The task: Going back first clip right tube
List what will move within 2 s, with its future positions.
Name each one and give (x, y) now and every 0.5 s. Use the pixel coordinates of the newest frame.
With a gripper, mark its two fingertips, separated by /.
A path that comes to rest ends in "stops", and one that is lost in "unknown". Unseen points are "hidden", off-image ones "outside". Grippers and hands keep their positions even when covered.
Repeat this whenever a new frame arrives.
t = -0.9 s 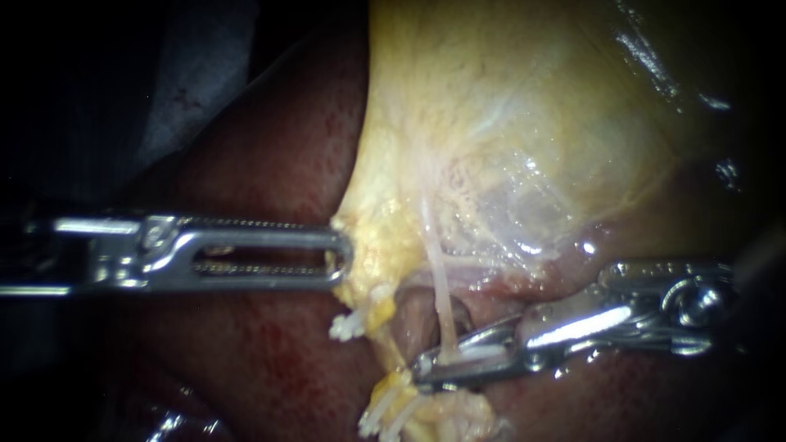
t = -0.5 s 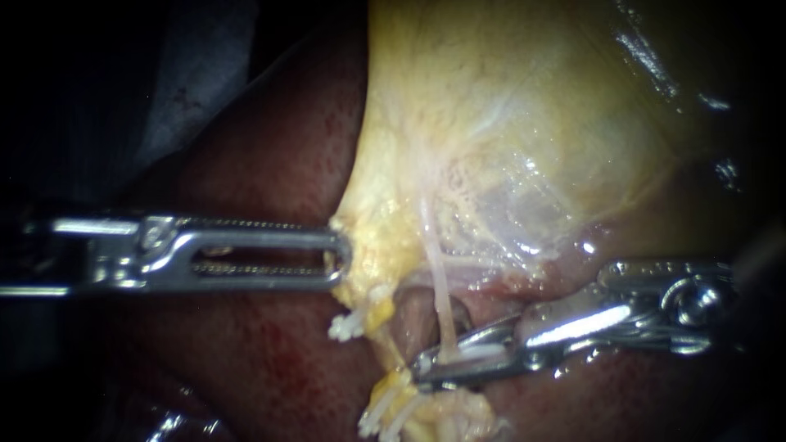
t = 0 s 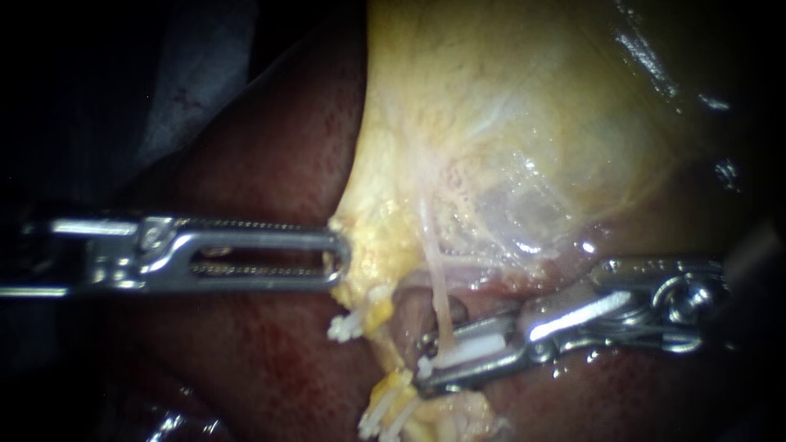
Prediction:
thin pale pink tube: (440, 290) (440, 292) (440, 292) (447, 291) (458, 288)
left gripper: (349, 259)/(340, 252) (348, 259)/(339, 252) (348, 259)/(340, 252) (364, 257)/(355, 250) (388, 255)/(380, 247)
right gripper: (424, 341)/(420, 389) (447, 321)/(437, 378) (484, 277)/(483, 333) (517, 243)/(525, 299) (538, 228)/(551, 287)

